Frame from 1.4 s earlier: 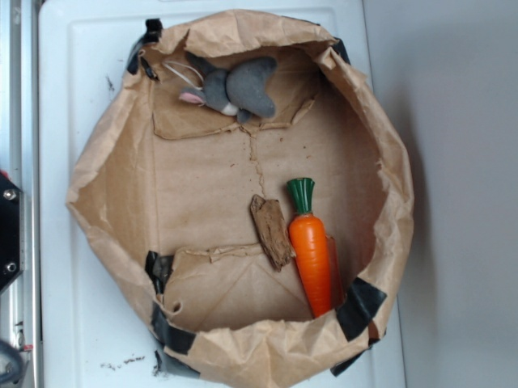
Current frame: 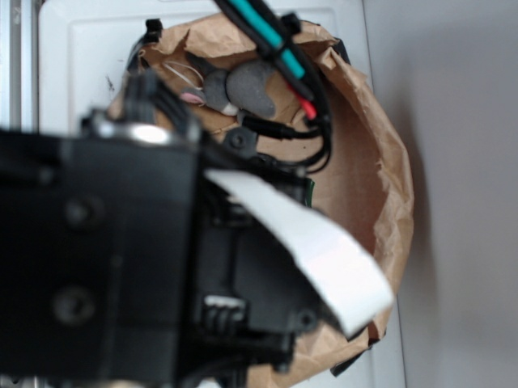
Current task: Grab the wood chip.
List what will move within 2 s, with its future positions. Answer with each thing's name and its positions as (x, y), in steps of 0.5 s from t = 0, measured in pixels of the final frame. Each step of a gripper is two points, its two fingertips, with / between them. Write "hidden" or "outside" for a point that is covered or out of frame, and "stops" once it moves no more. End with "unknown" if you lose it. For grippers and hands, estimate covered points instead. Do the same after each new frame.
black robot gripper: (259, 214)/(253, 299) (291, 170)/(284, 242) (287, 182)/(281, 242) (304, 218)/(294, 269) (291, 225)/(280, 275)

